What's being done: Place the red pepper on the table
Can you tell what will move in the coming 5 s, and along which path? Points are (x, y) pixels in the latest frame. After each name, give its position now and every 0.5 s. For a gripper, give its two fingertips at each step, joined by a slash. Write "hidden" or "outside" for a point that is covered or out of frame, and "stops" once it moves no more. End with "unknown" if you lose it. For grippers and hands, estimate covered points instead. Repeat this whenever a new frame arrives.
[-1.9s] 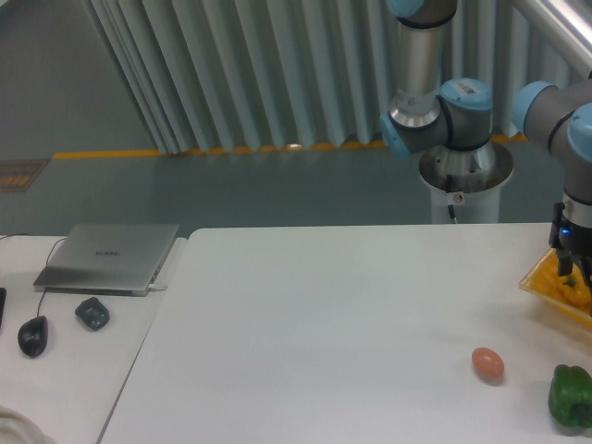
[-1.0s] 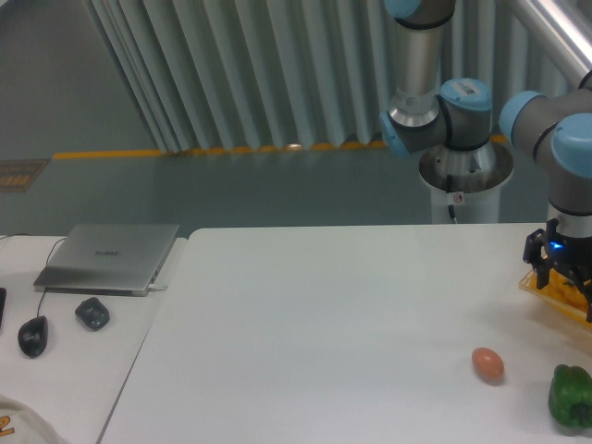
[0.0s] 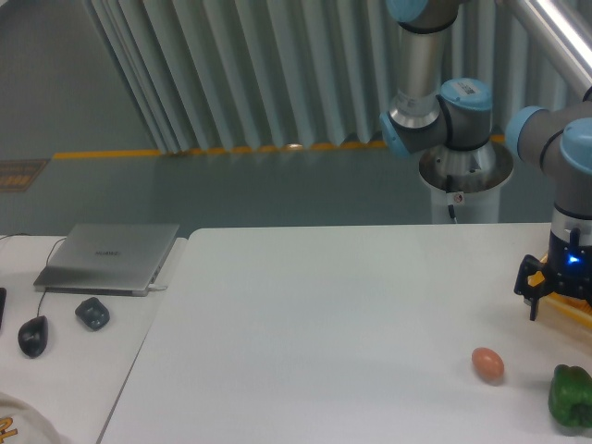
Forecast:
gripper: outside/(537, 316) outside/(539, 316) outside/(536, 316) outside/(536, 314) outside/(581, 289) outside outside outside outside outside outside

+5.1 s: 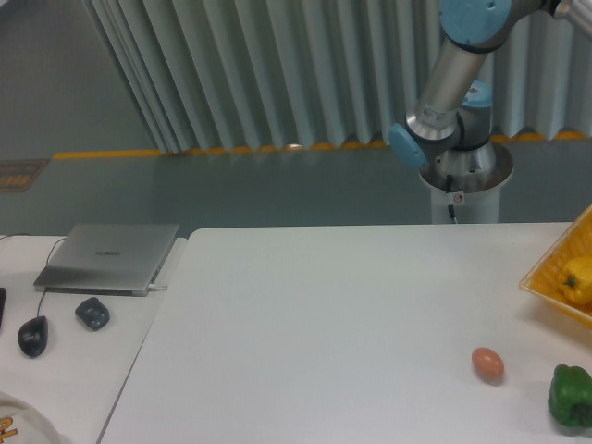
gripper: outside outside outside outside outside outside outside outside outside/(578, 287) (539, 323)/(517, 303) (528, 328)/(507, 308)

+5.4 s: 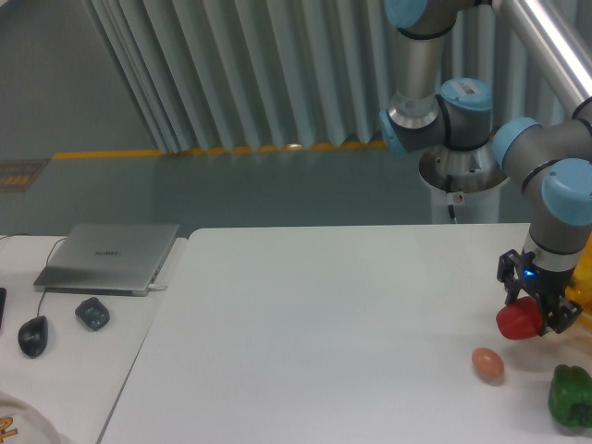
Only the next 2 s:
red bell pepper: (521, 318) (520, 346) stops
brown egg: (487, 364) (479, 369) (462, 370) (462, 369) (470, 375)
gripper: (540, 326)/(517, 306) (550, 333)/(510, 298) (549, 333)/(508, 297) (563, 324)/(526, 287) (586, 325)/(554, 286)

